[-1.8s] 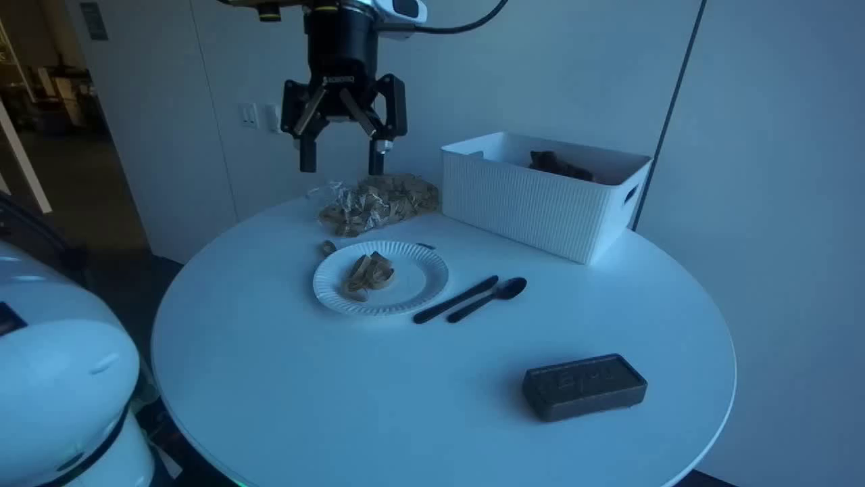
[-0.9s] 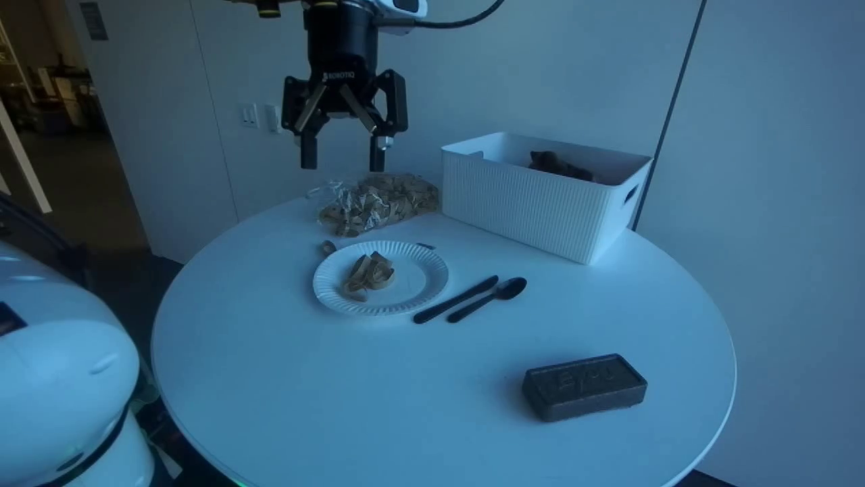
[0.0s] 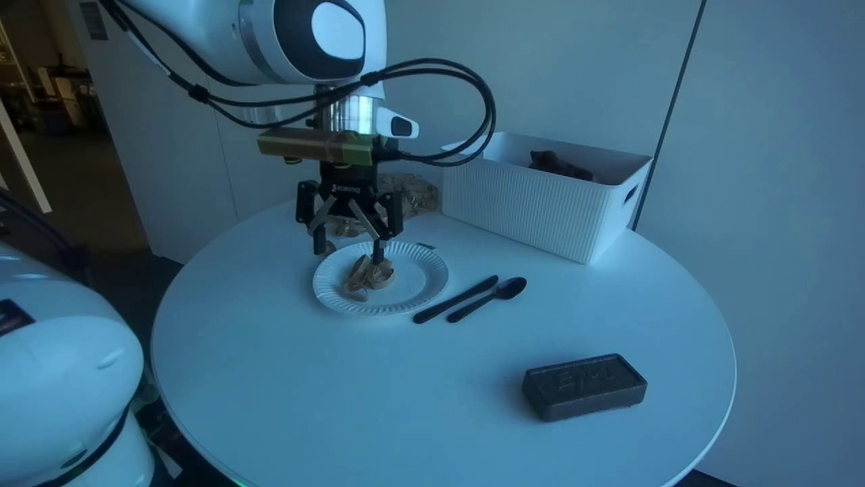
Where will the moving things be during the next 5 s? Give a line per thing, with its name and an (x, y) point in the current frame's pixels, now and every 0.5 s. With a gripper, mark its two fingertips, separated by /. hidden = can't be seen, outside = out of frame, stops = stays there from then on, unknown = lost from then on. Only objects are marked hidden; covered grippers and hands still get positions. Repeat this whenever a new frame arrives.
bunch of tan rubber bands: (369, 272) (369, 272) (369, 272) (375, 273) (378, 277) (378, 273) (343, 249) (264, 235) (240, 217) (246, 210) (307, 221)
tan rubber band: (383, 271) (383, 271) (383, 271) (387, 268) (394, 264) (402, 259) stops
gripper: (378, 263)/(324, 255) (377, 265)/(325, 260) (390, 264)/(341, 262) (399, 286)/(359, 282) (393, 287)/(380, 286) (394, 278)/(384, 277) (364, 249)/(354, 249) (278, 236)/(269, 236) (249, 219)/(245, 219) (253, 207)/(250, 208) (311, 213)/(308, 215)

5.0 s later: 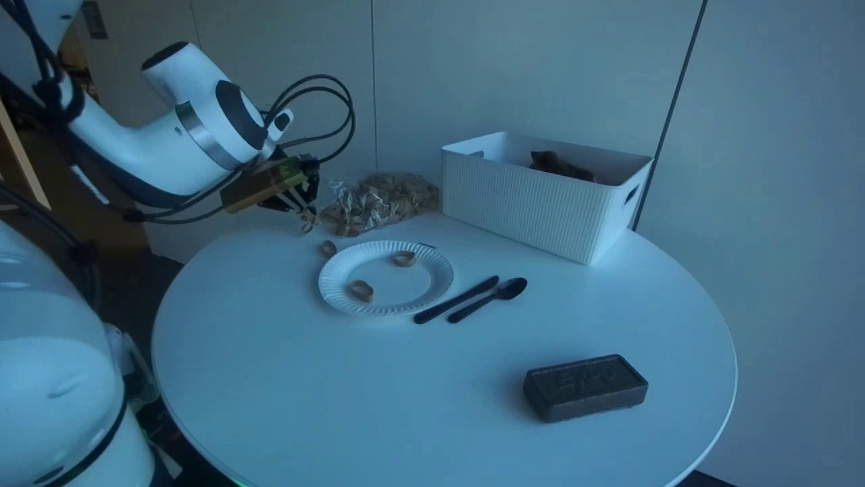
bunch of tan rubber bands: (307, 221) (315, 229) (322, 237) stops
gripper: (311, 213)/(308, 215) (337, 232)/(322, 241) (338, 222)/(304, 237) (346, 197)/(302, 212) (382, 224)/(333, 233) (383, 260)/(341, 262) (398, 251)/(351, 253) (409, 257)/(369, 259) (414, 258)/(391, 259) (406, 261)/(402, 261) (406, 257)/(401, 257)

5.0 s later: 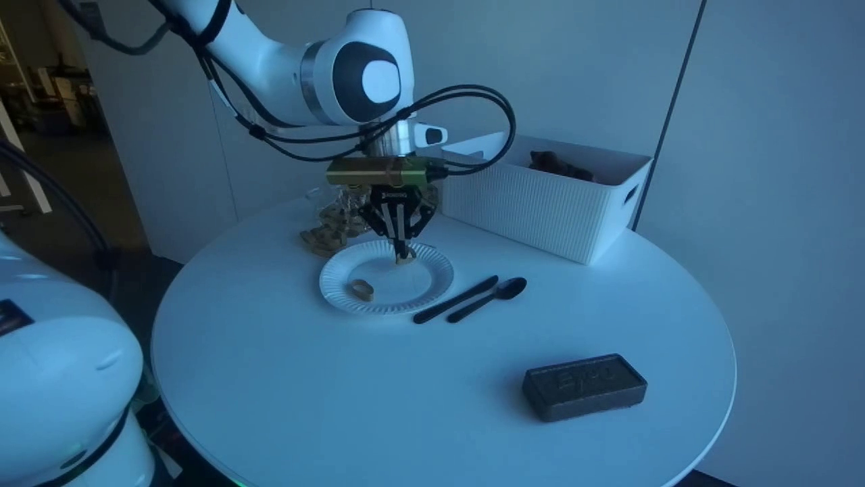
tan rubber band: (404, 257) (380, 273) (350, 291) (352, 295) (354, 298) (354, 299) (354, 299) (356, 298) (359, 297) (353, 297) (349, 294)
gripper: (406, 257)/(401, 257) (381, 273)/(375, 272) (352, 289)/(346, 288) (354, 289)/(345, 289) (369, 293)/(328, 293) (379, 285)/(322, 285) (381, 290)/(324, 291) (387, 295)/(334, 292) (379, 296)/(350, 293) (368, 292)/(363, 292) (372, 281)/(365, 280)

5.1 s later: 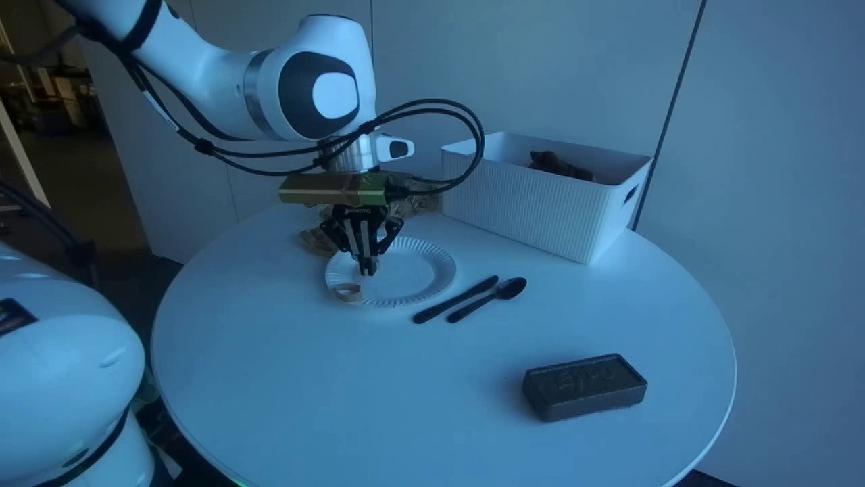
tan rubber band: (347, 294) (347, 294) (348, 294) (349, 295) (349, 295) (349, 295) (347, 295) (342, 295) (341, 293) (339, 273) (301, 245)
tan rubber band: (349, 289) (349, 289) (349, 289) (349, 289) (349, 289) (349, 289) (347, 289) (343, 289) (341, 289) (339, 269) (301, 241)
gripper: (373, 274)/(367, 273) (380, 265)/(373, 265) (378, 282)/(371, 283) (360, 288)/(352, 288) (346, 293)/(335, 293) (361, 288)/(317, 286) (368, 290)/(310, 287) (359, 300)/(325, 298) (348, 299)/(341, 298) (355, 275)/(347, 275) (307, 250)/(298, 250)

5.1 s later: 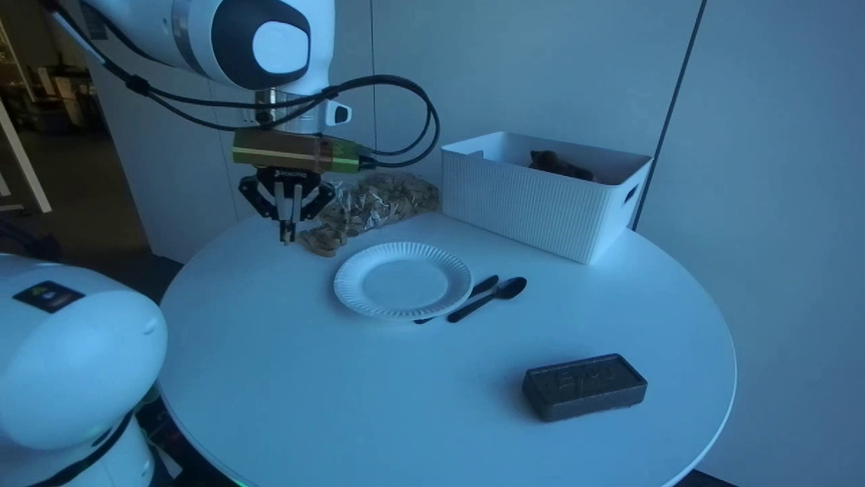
tan rubber band: (286, 238) (278, 215) (299, 226) (308, 230) (297, 226) stops
tan rubber band: (286, 234) (278, 212) (297, 223) (306, 227) (295, 223) stops
gripper: (294, 241)/(286, 241) (283, 214)/(277, 215) (301, 222)/(296, 223) (320, 230)/(311, 235) (325, 219)/(294, 234) (330, 218)/(289, 232) (371, 208)/(324, 218) (395, 221)/(346, 227) (416, 213)/(368, 219) (490, 218)/(442, 221) (518, 266)/(471, 256)

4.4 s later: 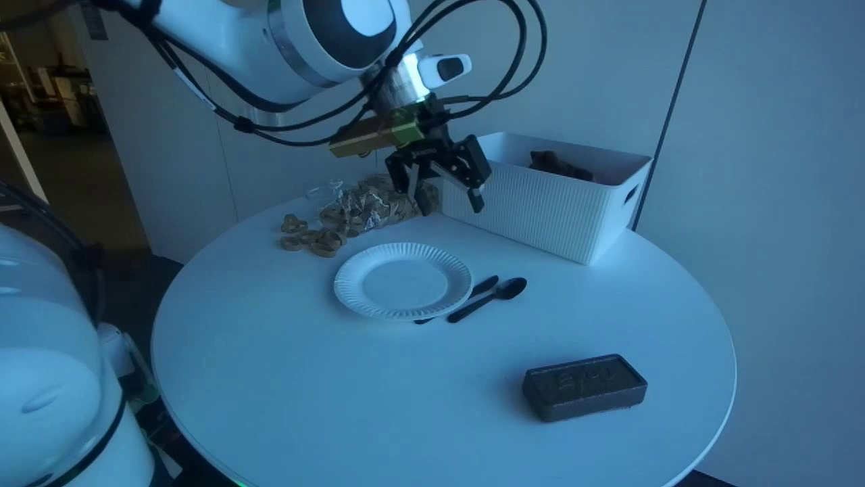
black plastic spoon: (489, 299) (489, 299) (489, 299) (490, 299) (491, 300) (492, 301) (489, 288) (484, 269) (479, 249) (425, 265) (377, 290)
gripper: (479, 210)/(431, 214) (514, 260)/(466, 253) (515, 273)/(471, 255) (523, 280)/(479, 263) (541, 290)/(497, 272) (539, 300)/(510, 287) (534, 296)/(521, 291) (536, 290)/(523, 285) (522, 245)/(508, 242) (454, 227)/(438, 224) (397, 285)/(381, 281)

